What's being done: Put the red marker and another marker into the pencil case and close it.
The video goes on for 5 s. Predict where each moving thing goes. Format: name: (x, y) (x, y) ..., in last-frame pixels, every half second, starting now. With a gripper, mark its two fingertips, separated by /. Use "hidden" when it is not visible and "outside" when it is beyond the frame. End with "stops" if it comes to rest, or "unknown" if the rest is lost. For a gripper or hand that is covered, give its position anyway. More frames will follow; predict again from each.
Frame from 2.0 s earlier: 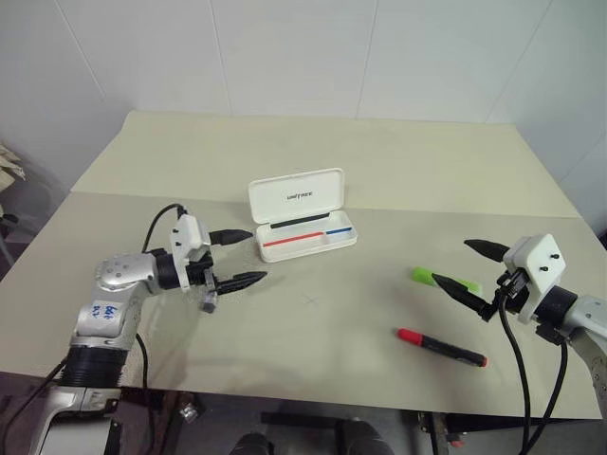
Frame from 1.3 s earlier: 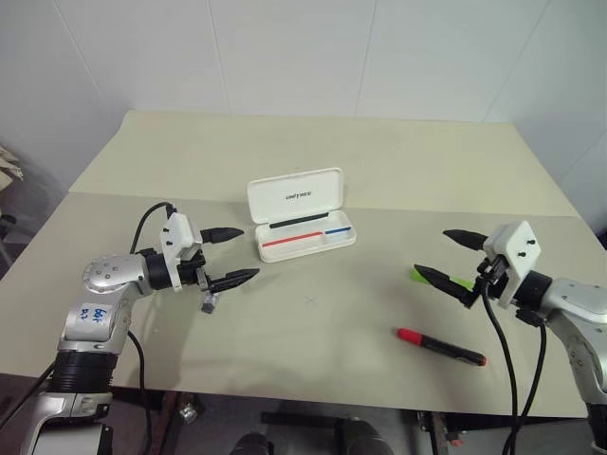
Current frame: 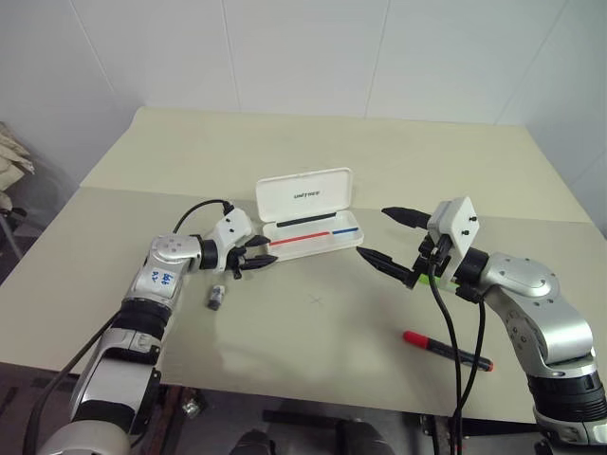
white pencil case: (309, 214) (309, 214) (306, 213) (309, 219) (322, 236) (341, 251) (356, 264) stops
left gripper: (270, 240)/(278, 258) (284, 244)/(290, 262) (294, 247)/(300, 265) (295, 255)/(299, 265) (301, 271)/(304, 280) (315, 287)/(317, 295) (326, 300)/(328, 308) (324, 279)/(324, 314) (309, 241)/(310, 288) (265, 266)/(256, 314) (267, 271)/(258, 320)
right gripper: (381, 209)/(356, 247) (384, 209)/(358, 246) (385, 210)/(359, 248) (388, 210)/(363, 247) (402, 214)/(377, 251) (422, 227)/(396, 263) (438, 237)/(411, 272) (433, 238)/(407, 274) (433, 244)/(411, 280) (449, 290)/(435, 328) (449, 320)/(438, 357)

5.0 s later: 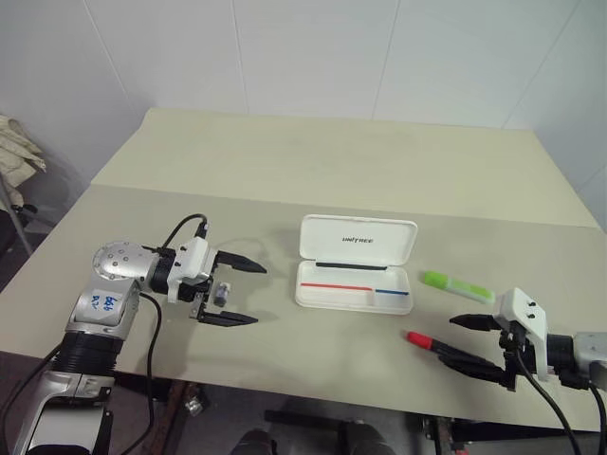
white pencil case: (356, 264) (356, 264) (356, 264) (350, 263) (350, 263) (346, 262) stops
red and black marker: (451, 353) (451, 343) (461, 332) (410, 281) (366, 271) (354, 272) (344, 272) stops
green highlighter: (458, 286) (458, 286) (458, 286) (452, 284) (452, 284) (448, 281) stops
small grey eraser: (221, 295) (221, 295) (221, 295) (216, 297) (216, 297) (212, 298) stops
left gripper: (267, 271)/(258, 320) (267, 270)/(259, 319) (268, 267)/(260, 317) (268, 263)/(263, 310) (264, 260)/(262, 306) (264, 260)/(263, 307) (265, 261)/(264, 308) (275, 258)/(273, 306) (284, 256)/(280, 304) (273, 258)/(273, 306) (271, 258)/(272, 306)
right gripper: (449, 320)/(438, 357) (444, 330)/(437, 346) (454, 321)/(448, 334) (406, 271)/(400, 285) (359, 264)/(357, 275) (346, 250)/(343, 279) (334, 239)/(331, 282) (393, 251)/(388, 290) (437, 253)/(432, 288) (435, 259)/(432, 292) (437, 267)/(435, 292)

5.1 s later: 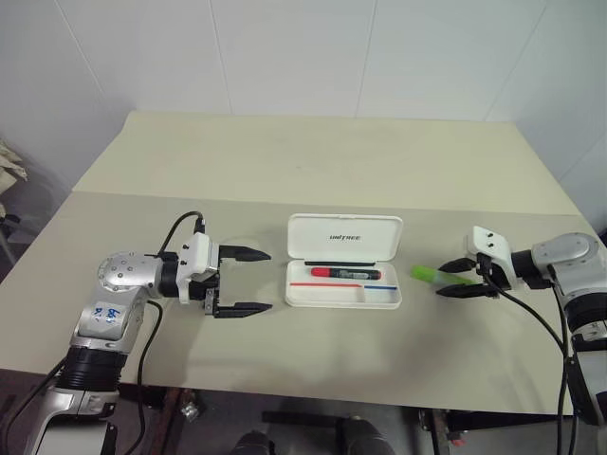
green highlighter: (445, 279) (442, 279) (434, 277) (379, 283) (338, 284) (325, 290) stops
left gripper: (271, 258)/(272, 306) (275, 255)/(275, 303) (272, 257)/(271, 304) (268, 258)/(267, 305) (256, 264)/(256, 310) (254, 266)/(254, 312) (255, 267)/(255, 313) (251, 263)/(255, 308) (228, 254)/(247, 291) (204, 270)/(236, 291) (193, 284)/(231, 295)
right gripper: (438, 269)/(435, 292) (435, 270)/(431, 286) (428, 267)/(426, 285) (373, 272)/(371, 293) (331, 272)/(331, 293) (319, 280)/(318, 299) (310, 277)/(311, 300) (310, 262)/(312, 304) (342, 274)/(347, 319) (384, 258)/(380, 299) (409, 250)/(398, 289)

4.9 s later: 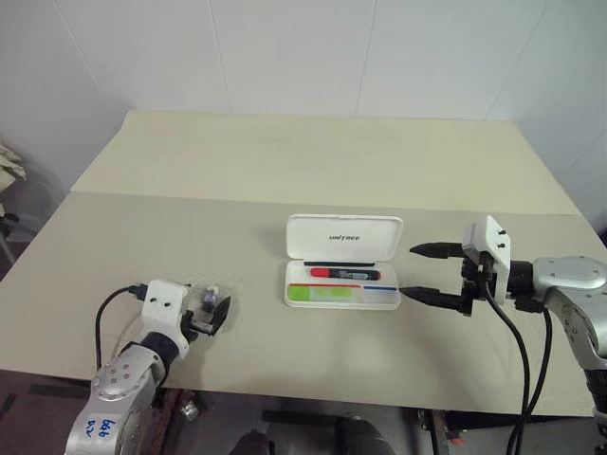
white pencil case: (342, 261) (351, 262) stops
red and black marker: (344, 274) (352, 274) stops
small grey eraser: (209, 300) (216, 295) (212, 292) (261, 281) (318, 274) (357, 279) (380, 283) (386, 288) (390, 293) stops
left gripper: (191, 284)/(230, 296) (201, 284)/(231, 291) (209, 284)/(223, 286) (261, 274)/(271, 281) (321, 267)/(326, 281) (359, 272)/(365, 286) (383, 277)/(389, 291) (387, 271)/(392, 294) (387, 263)/(392, 297) (356, 260)/(360, 302) (269, 245)/(277, 280)
right gripper: (409, 250)/(398, 289) (409, 248)/(396, 289) (409, 240)/(396, 281) (431, 251)/(415, 289) (458, 264)/(437, 300) (461, 265)/(437, 300) (456, 265)/(431, 300) (455, 263)/(429, 297) (455, 258)/(428, 292) (447, 252)/(421, 287) (415, 241)/(396, 283)

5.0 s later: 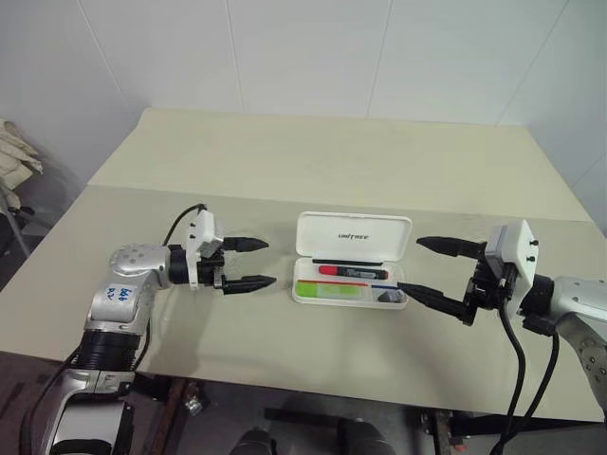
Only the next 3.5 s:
white pencil case: (351, 260) (351, 260) (351, 260) (351, 265) (351, 274) (350, 280) (346, 282) (345, 282)
left gripper: (269, 245)/(277, 280) (267, 243)/(267, 246) (286, 226)/(287, 230) (306, 223)/(307, 227) (313, 242)/(314, 246) (324, 268)/(325, 272) (325, 274)/(326, 278) (269, 249)/(274, 272)
right gripper: (415, 241)/(396, 283) (433, 260)/(414, 300) (439, 255)/(416, 292) (439, 252)/(414, 287) (436, 252)/(410, 287) (434, 252)/(407, 286) (433, 252)/(406, 285) (426, 243)/(401, 276)

